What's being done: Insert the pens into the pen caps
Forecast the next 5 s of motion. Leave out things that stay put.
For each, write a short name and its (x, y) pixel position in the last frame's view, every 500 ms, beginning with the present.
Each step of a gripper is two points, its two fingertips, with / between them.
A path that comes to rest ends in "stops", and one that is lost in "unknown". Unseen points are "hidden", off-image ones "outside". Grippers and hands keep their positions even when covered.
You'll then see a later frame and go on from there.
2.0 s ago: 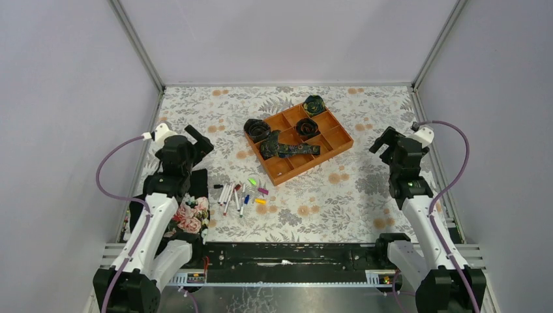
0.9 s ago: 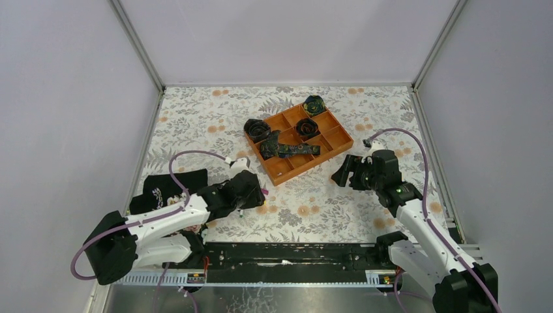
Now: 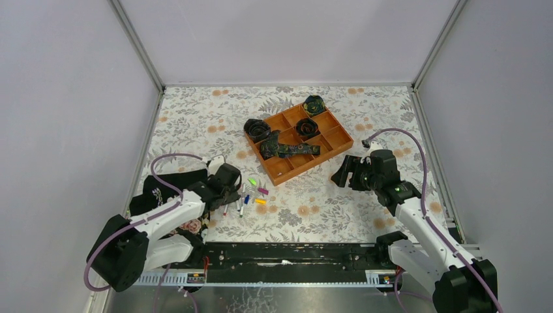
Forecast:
white pen with green tip: (237, 200) (238, 201) (245, 198) (272, 196) (275, 197) (274, 194) (276, 191) (271, 185) (253, 165) (223, 145) (204, 143)
robot's left gripper: (233, 195)/(236, 194) (236, 196)/(237, 195) (243, 190)/(244, 189) (277, 190)/(278, 190) (281, 190)/(281, 190) (279, 186)/(280, 186) (277, 188)/(281, 190) (277, 192)/(280, 194) (280, 196)/(280, 196) (226, 148)/(226, 148) (208, 146)/(209, 146)
robot's right gripper: (332, 178)/(349, 180) (332, 178)/(349, 180) (325, 178)/(340, 180) (287, 169)/(297, 169) (274, 176)/(279, 176) (274, 178)/(276, 178) (277, 177)/(277, 177) (278, 175)/(278, 175) (278, 175)/(278, 175) (261, 189)/(274, 186) (245, 192)/(252, 190)

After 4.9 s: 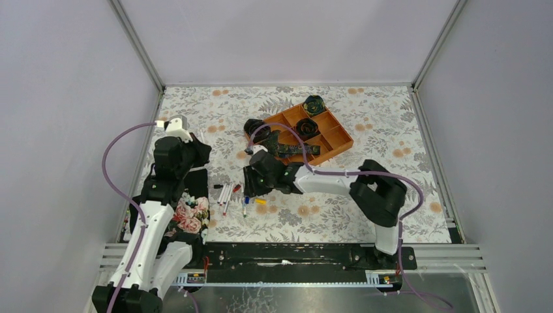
white pen with green tip: (204, 143) (202, 143) (202, 143) (202, 143) (202, 143) (202, 143) (230, 142) (257, 146) (263, 150) stops
green pen cap: hidden hidden hidden hidden hidden hidden hidden (277, 127) (268, 133) (265, 133) (263, 134)
robot's left gripper: (209, 146)/(209, 146) (207, 147)/(207, 147) (207, 148)/(207, 147) (207, 147)/(207, 147) (206, 147)/(207, 147) (206, 147)/(207, 147) (231, 147)/(231, 147) (267, 156)/(267, 156) stops
robot's right gripper: (245, 193)/(253, 190) (246, 192)/(255, 188) (241, 185)/(255, 180) (242, 178)/(254, 173) (243, 176)/(252, 172) (245, 172)/(247, 172) (267, 162)/(267, 162) (278, 123)/(278, 123) (269, 124)/(269, 124) (265, 126)/(265, 126) (262, 128)/(262, 128)

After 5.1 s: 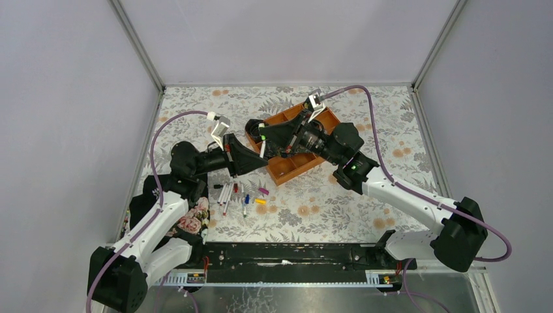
white pen with green tip: (263, 150) (263, 151) (263, 153) (264, 154) (264, 156) (257, 157) (245, 158) (247, 171) stops
green pen cap: (263, 134) (263, 136) (264, 139) (265, 141) (266, 143) (258, 145) (244, 147) hidden (247, 163) stops
robot's left gripper: (268, 159)/(268, 160) (268, 160)/(268, 160) (268, 161)/(268, 161) (269, 162)/(269, 162) (269, 164)/(269, 164) (268, 165)/(268, 165) (251, 165)/(252, 165) (246, 175)/(254, 171) (239, 187)/(247, 185) (240, 206)/(246, 204) (243, 206)/(243, 206)
robot's right gripper: (262, 128)/(262, 128) (262, 130)/(262, 130) (263, 134)/(263, 134) (265, 136)/(265, 136) (266, 140)/(266, 140) (266, 143)/(268, 142) (274, 165)/(291, 159) (278, 173)/(296, 168) (276, 176)/(294, 170) stops

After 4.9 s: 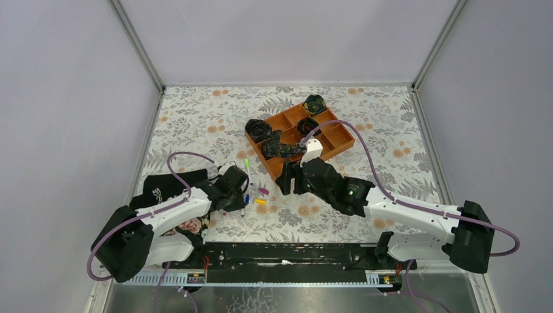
white pen with yellow tip: (244, 205) (252, 193) (265, 193) (267, 191) (257, 178) (224, 157) (220, 147) stops
yellow pen cap: (260, 201) (260, 201) (260, 201) (260, 201) (260, 201) (260, 201) hidden hidden (260, 201) hidden (271, 207)
robot's left gripper: (242, 206)/(243, 206) (248, 198)/(249, 198) (269, 195)/(269, 195) (270, 195)/(274, 197) (266, 190)/(266, 190) (233, 165)/(234, 165) (227, 158)/(228, 158) stops
robot's right gripper: (277, 179)/(295, 174) (271, 180)/(288, 175) (263, 181)/(276, 179) (262, 182)/(263, 182) (258, 181)/(268, 180) (258, 197)/(269, 194) (251, 207)/(263, 204) (248, 203)/(262, 200) (252, 195)/(262, 192) (259, 195)/(262, 193) (268, 201)/(272, 198)

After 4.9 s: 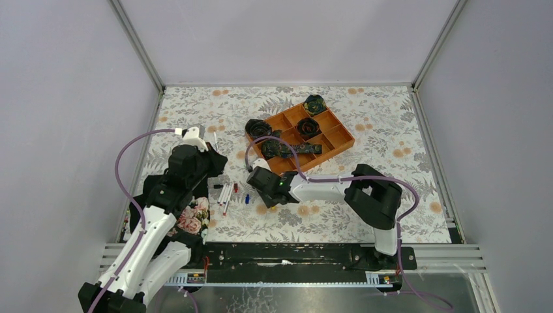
white pen with yellow tip: (217, 146) (221, 148) (249, 160) (260, 162) (262, 163) (263, 163) (262, 163) (263, 168) (261, 178) (260, 183) (252, 176)
yellow pen cap: (271, 207) (272, 207) (289, 188) (275, 150) (268, 145) (264, 143) (264, 146) (264, 153) (262, 162) (261, 166) (252, 159)
robot's left gripper: (225, 158)/(226, 157) (230, 159)/(230, 159) (258, 173)/(259, 173) (269, 177)/(269, 177) (271, 179)/(271, 179) (271, 179)/(271, 180) (270, 179)/(271, 179) (270, 180)/(270, 180) (269, 184)/(269, 185) (268, 189)/(268, 189) (265, 184)/(265, 184)
robot's right gripper: (268, 201)/(272, 198) (270, 201)/(270, 201) (288, 184)/(288, 184) (275, 139)/(275, 139) (269, 134)/(269, 134) (265, 134)/(265, 134) (265, 136)/(265, 136) (265, 145)/(265, 145) (263, 155)/(263, 155) (260, 161)/(260, 161) (262, 166)/(267, 164)

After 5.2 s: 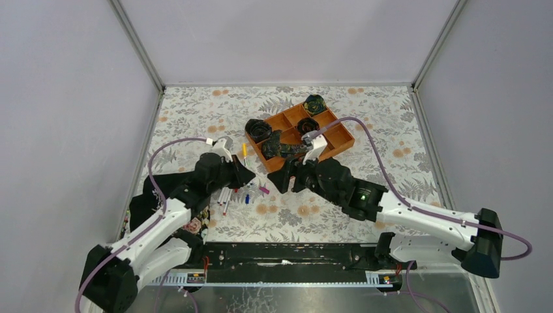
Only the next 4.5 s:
white pen with yellow tip: (246, 168) (246, 169) (259, 170) (264, 171) stops
yellow pen cap: (245, 150) (243, 153) (253, 156) stops
white pen with red tip: (228, 201) (228, 201) (228, 201) (228, 201) (229, 201) (231, 201) (235, 202) (242, 199) (260, 200) (267, 201)
robot's left gripper: (253, 174)/(254, 174) (252, 174)/(252, 174) (246, 167)/(255, 164) (228, 193)/(231, 192) (228, 196)/(230, 196) (229, 199)/(231, 198) (234, 200)/(236, 200) (241, 198)/(241, 198) (267, 195)/(267, 195) (271, 198)/(271, 198)
robot's right gripper: (269, 174)/(285, 167) (278, 178)/(296, 173) (278, 184)/(295, 179) (272, 191)/(287, 185) (271, 190)/(286, 185) (270, 190)/(285, 185) (271, 191)/(286, 186) (271, 189)/(287, 185) (266, 180)/(280, 178) (266, 181)/(266, 181)

